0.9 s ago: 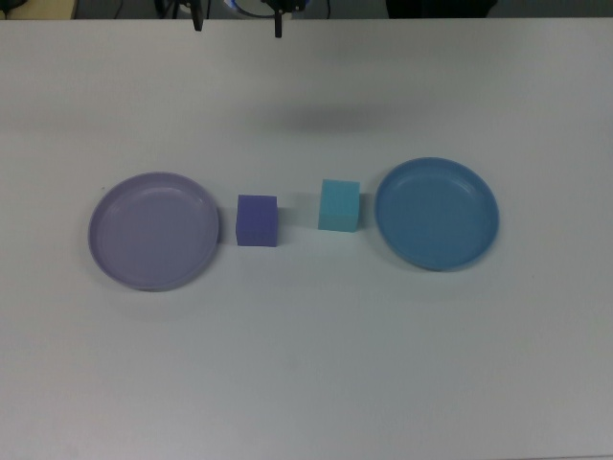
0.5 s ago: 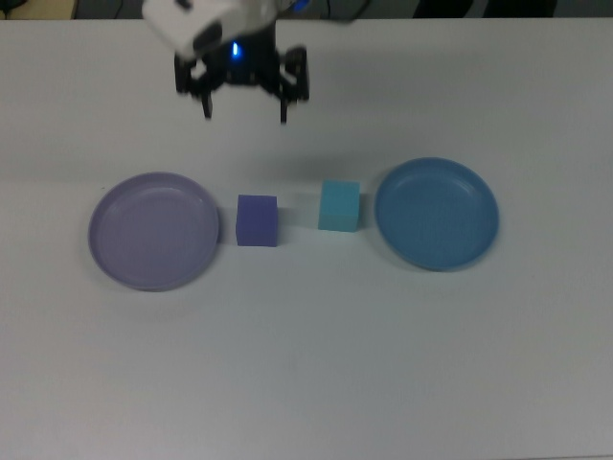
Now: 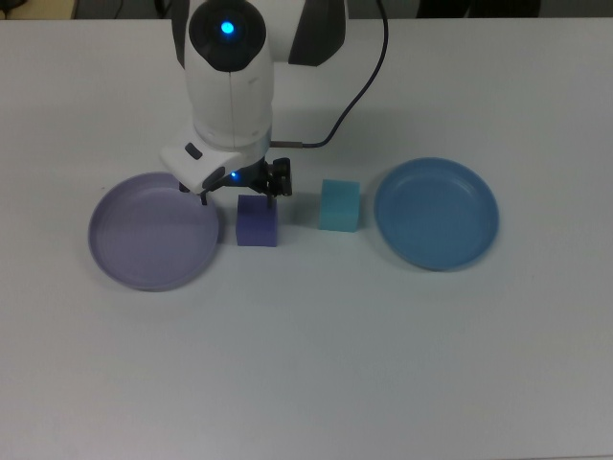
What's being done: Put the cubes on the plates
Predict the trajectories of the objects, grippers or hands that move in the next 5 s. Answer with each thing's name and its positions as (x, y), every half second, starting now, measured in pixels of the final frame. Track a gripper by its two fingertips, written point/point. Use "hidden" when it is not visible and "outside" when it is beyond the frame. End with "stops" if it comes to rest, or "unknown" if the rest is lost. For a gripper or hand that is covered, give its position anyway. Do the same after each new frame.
purple cube: (257, 220) (257, 220) (254, 220) (254, 220) (240, 216) (173, 218) (163, 223) stops
light blue cube: (339, 205) (339, 205) (339, 205) (339, 205) (339, 205) (339, 205) (339, 205) (339, 205) (339, 205) (337, 206) (354, 202)
gripper: (207, 199)/(267, 202) (217, 212)/(273, 213) (223, 219)/(278, 218) (227, 220)/(279, 219) (233, 218)/(271, 219) (139, 209)/(175, 213) (143, 208)/(200, 212) (260, 184)/(318, 179) (311, 194)/(365, 189) (314, 204)/(355, 200) (337, 194)/(371, 191)

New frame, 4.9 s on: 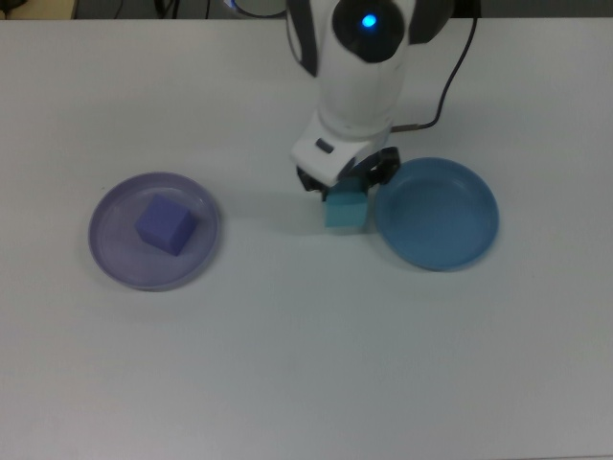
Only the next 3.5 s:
light blue cube: (347, 201) (400, 204) (430, 209) stops
gripper: (326, 197)/(361, 194) (416, 179)/(448, 174) (411, 204)/(452, 200) (394, 153)/(455, 152) (260, 64)/(331, 72) (227, 42)/(301, 49) (217, 43)/(292, 49) (218, 43)/(293, 49)

